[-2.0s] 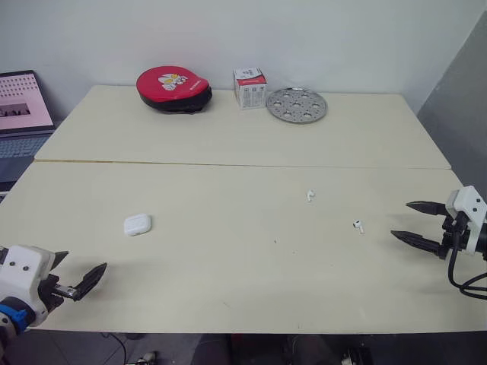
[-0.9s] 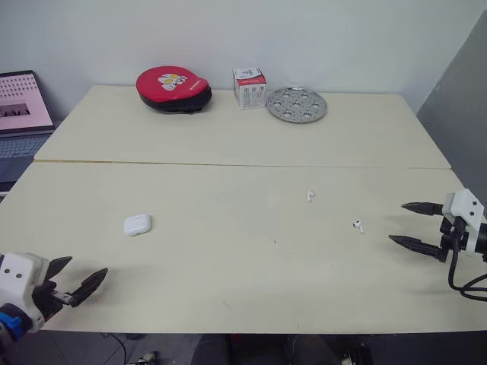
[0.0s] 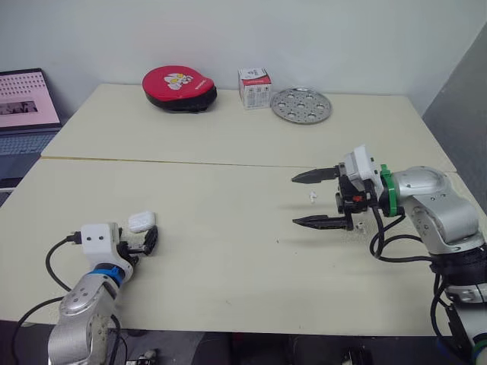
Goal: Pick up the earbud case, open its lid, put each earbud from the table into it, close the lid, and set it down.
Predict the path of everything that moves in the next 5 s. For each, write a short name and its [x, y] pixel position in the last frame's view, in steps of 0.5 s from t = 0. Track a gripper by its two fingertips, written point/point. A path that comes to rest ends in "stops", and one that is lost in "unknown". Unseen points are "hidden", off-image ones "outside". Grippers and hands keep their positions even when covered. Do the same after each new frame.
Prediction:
white earbud case: [142, 222] [142, 222] [149, 221] [245, 236] [275, 243] [278, 240] [278, 239] [284, 239] [291, 239] [295, 239] [291, 238]
left gripper: [122, 227]/[155, 226] [126, 222]/[157, 221] [135, 222]/[164, 224] [237, 228]/[254, 249] [270, 228]/[279, 259] [274, 226]/[281, 259] [274, 224]/[282, 256] [276, 225]/[283, 258] [277, 226]/[283, 260] [279, 227]/[284, 261] [279, 229]/[285, 256]
right gripper: [291, 180]/[292, 221] [288, 184]/[290, 224] [300, 189]/[303, 229] [306, 217]/[298, 246] [283, 240]/[275, 260] [282, 240]/[273, 256] [282, 241]/[275, 253] [289, 238]/[284, 252] [296, 236]/[293, 250] [302, 233]/[301, 250] [308, 229]/[310, 253]

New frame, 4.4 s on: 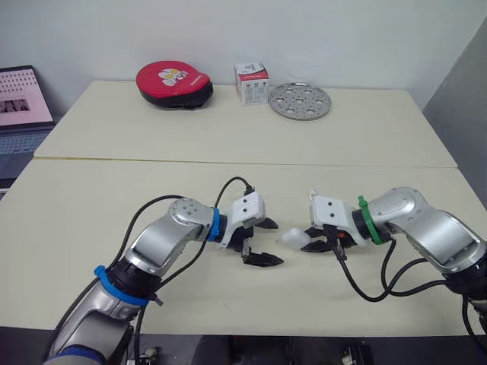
white earbud case: [296, 239] [292, 239] [287, 238] [283, 238] [289, 235] [288, 236] [289, 239] [228, 206] [204, 194] [211, 196] [223, 199]
left gripper: [279, 227]/[284, 262] [279, 228]/[285, 257] [279, 230]/[286, 251] [279, 232]/[287, 246] [283, 230]/[294, 244] [282, 230]/[292, 246] [282, 235]/[294, 251] [223, 207]/[237, 214] [201, 197]/[215, 201] [206, 199]/[221, 204] [219, 202]/[233, 207]
right gripper: [301, 233]/[300, 249] [307, 230]/[308, 252] [312, 226]/[317, 255] [317, 222]/[325, 259] [291, 202]/[294, 243] [292, 202]/[294, 243] [300, 195]/[301, 235] [391, 216]/[371, 244] [427, 227]/[399, 249] [407, 223]/[382, 243] [359, 207]/[340, 220]

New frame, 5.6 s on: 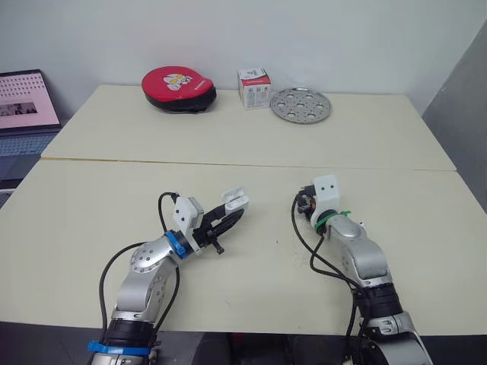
white earbud case: [236, 202] [238, 204] [241, 212] [241, 215] [245, 217] [248, 219] [248, 219] [250, 214] [256, 203] [258, 200] [259, 198]
white earbud: hidden hidden [363, 267] [370, 272] [372, 273] [371, 272] [371, 273] [327, 231] [266, 183] [256, 187] [253, 194]
left gripper: [231, 204]/[244, 210] [233, 207]/[247, 213] [236, 215]/[250, 222] [236, 218]/[250, 224] [239, 221]/[253, 227] [243, 222]/[256, 229] [243, 222]/[256, 229] [245, 217]/[259, 224] [252, 205]/[266, 211] [254, 202]/[269, 208] [254, 202]/[269, 208]
right gripper: [309, 193]/[303, 198] [317, 223]/[313, 229] [355, 262]/[358, 274] [366, 258]/[373, 281] [368, 257]/[372, 282] [365, 260]/[365, 279] [364, 266]/[365, 278] [324, 225]/[323, 234] [265, 178]/[260, 184] [256, 182]/[250, 188] [253, 188]/[247, 194]

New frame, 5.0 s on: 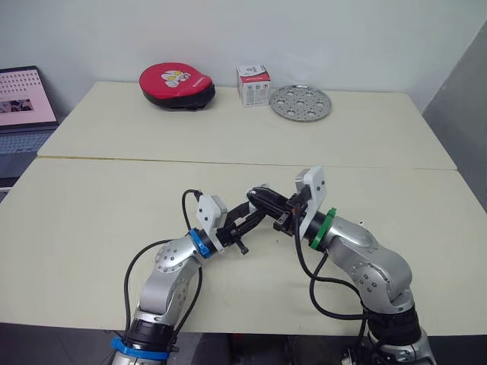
white earbud case: [259, 198] [259, 198] [259, 197] [257, 197] [258, 198] [257, 202] [258, 202] [257, 207] [257, 211] [259, 214] [260, 216]
white earbud: [253, 194] [256, 200] [256, 202] [253, 201] [254, 202] [253, 205] [254, 205] [253, 211] [253, 215] [255, 218] [256, 220]
white earbud: [361, 226] [361, 226] [364, 227] [359, 226] [361, 226] [361, 226] [364, 227] [370, 259] [377, 275] [386, 280] [394, 285]
left gripper: [254, 202]/[269, 208] [254, 202]/[269, 208] [253, 201]/[269, 206] [251, 200]/[266, 206] [252, 202]/[267, 208] [251, 204]/[266, 210] [252, 205]/[267, 211] [251, 211]/[266, 217] [251, 214]/[266, 220] [253, 216]/[267, 223] [254, 219]/[268, 225]
right gripper: [253, 188]/[247, 194] [256, 189]/[241, 201] [335, 196]/[319, 215] [430, 246]/[403, 269] [409, 221]/[380, 243] [376, 217]/[348, 229] [364, 221]/[357, 225] [362, 255]/[362, 264] [368, 270]/[372, 284] [379, 271]/[386, 292] [391, 272]/[400, 300]

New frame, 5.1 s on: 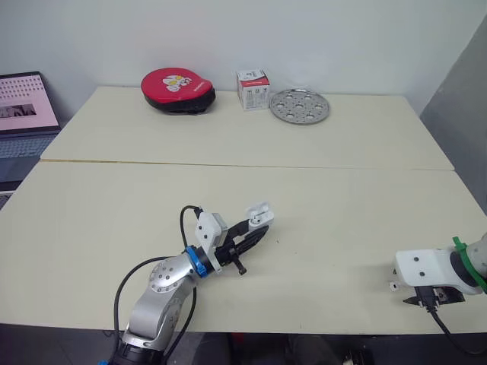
white earbud case: [260, 217] [262, 217] [264, 217] [265, 217] [273, 202] [276, 194] [276, 196] [277, 196] [284, 203] [296, 216] [308, 228]
white earbud: [256, 221] [258, 221] [260, 221] [260, 221] [269, 205] [272, 198] [272, 200] [273, 200] [280, 206] [290, 218] [301, 230]
white earbud: [396, 286] [397, 287] [396, 290] hidden [294, 193] [285, 186] [284, 192] [284, 195] [292, 204] [304, 217] [316, 231]
left gripper: [254, 219]/[269, 226] [256, 220]/[271, 227] [258, 221]/[273, 227] [258, 221]/[273, 227] [266, 204]/[282, 211] [270, 196]/[286, 204] [271, 199]/[286, 207] [270, 199]/[286, 207] [277, 205]/[292, 215] [288, 215]/[302, 229] [299, 226]/[312, 243]
right gripper: [393, 272]/[403, 301] [393, 277]/[399, 295] [393, 284]/[394, 294] [382, 278]/[382, 286] [291, 186]/[288, 198] [283, 178]/[278, 187] [283, 184]/[278, 194] [296, 180]/[286, 199] [307, 180]/[296, 201] [311, 189]/[304, 203] [315, 198]/[312, 205]

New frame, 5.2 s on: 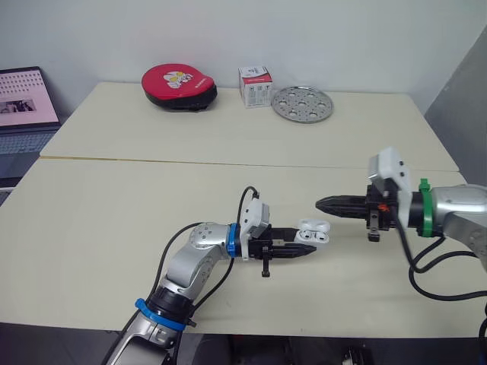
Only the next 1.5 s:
white earbud case: [313, 233] [307, 233] [301, 232] [295, 232]
left gripper: [304, 230]/[317, 249] [300, 230]/[313, 247] [297, 230]/[309, 246] [293, 230]/[305, 244]
right gripper: [317, 202]/[315, 206] [322, 210]/[321, 215] [328, 219]/[327, 223] [333, 227]/[333, 232]

